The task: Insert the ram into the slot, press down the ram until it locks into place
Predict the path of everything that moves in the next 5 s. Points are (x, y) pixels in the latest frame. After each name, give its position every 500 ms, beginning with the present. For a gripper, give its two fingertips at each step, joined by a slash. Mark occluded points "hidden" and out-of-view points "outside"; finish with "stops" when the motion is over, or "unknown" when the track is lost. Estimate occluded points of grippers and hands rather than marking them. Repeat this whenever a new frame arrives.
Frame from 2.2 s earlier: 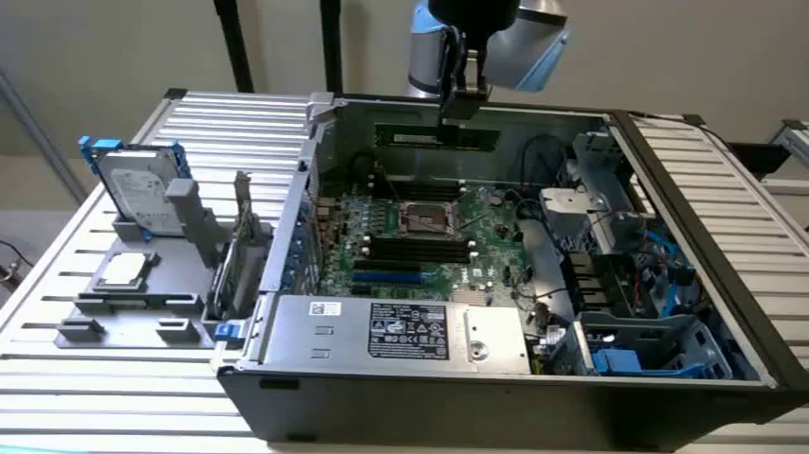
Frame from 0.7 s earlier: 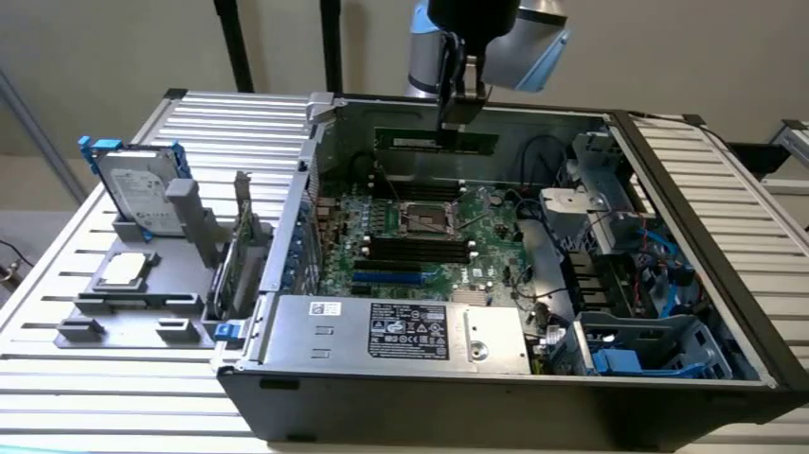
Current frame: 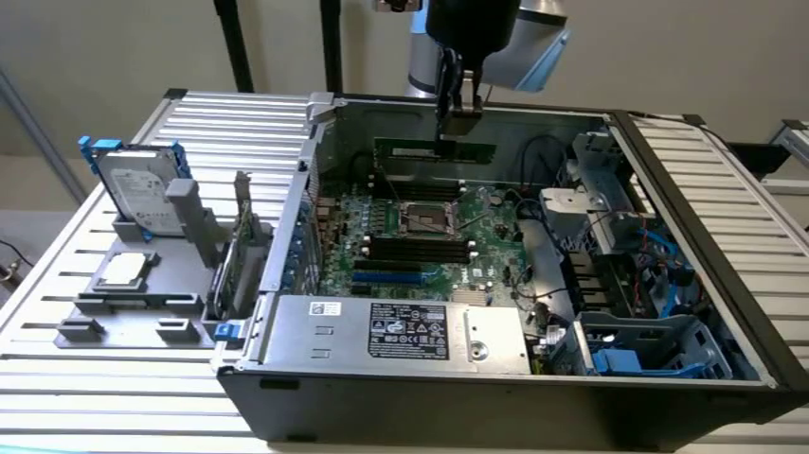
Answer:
green RAM stick: (435, 151) (433, 158) (432, 164) (431, 170) (430, 176) (429, 182) (428, 188) (427, 193) (426, 198) (425, 204) (424, 210)
black robot gripper: (445, 150)/(445, 145) (443, 156)/(443, 151) (442, 163)/(442, 158) (441, 169)/(441, 164) (439, 175)/(439, 169) (438, 181)/(438, 175) (437, 186)/(437, 181) (436, 192)/(436, 187) (435, 197)/(435, 192) (434, 203)/(434, 198) (433, 209)/(433, 204)

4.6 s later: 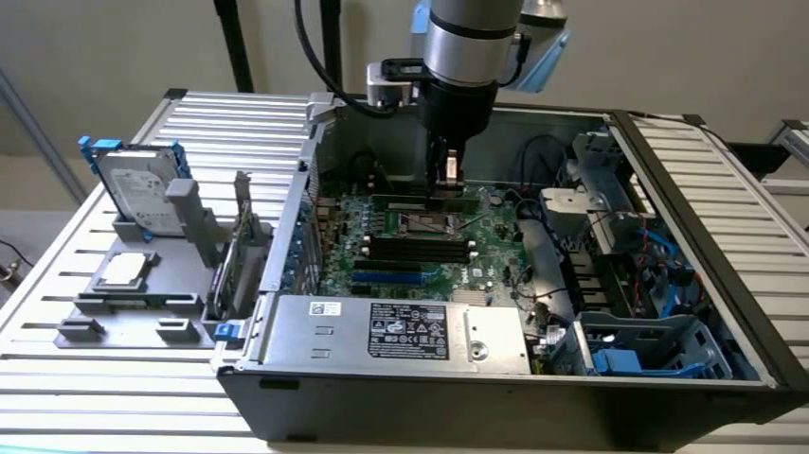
green RAM stick: (425, 206) (424, 211) (423, 217) (422, 223) (421, 230) (420, 236) (420, 240) stops
black robot gripper: (434, 204)/(434, 199) (433, 210)/(433, 205) (432, 216)/(432, 211) (431, 222)/(431, 217) (430, 229)/(430, 224) (429, 235)/(429, 230) (429, 239)/(429, 233) stops

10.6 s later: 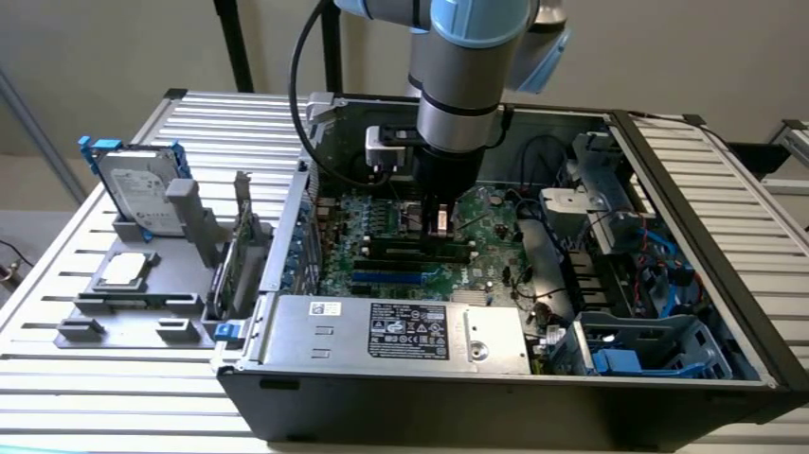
black robot gripper: (427, 247)/(427, 241) (427, 247)/(427, 235) (428, 241)/(428, 229) (429, 236)/(429, 223) (429, 234)/(429, 225) (429, 233)/(429, 227) stops

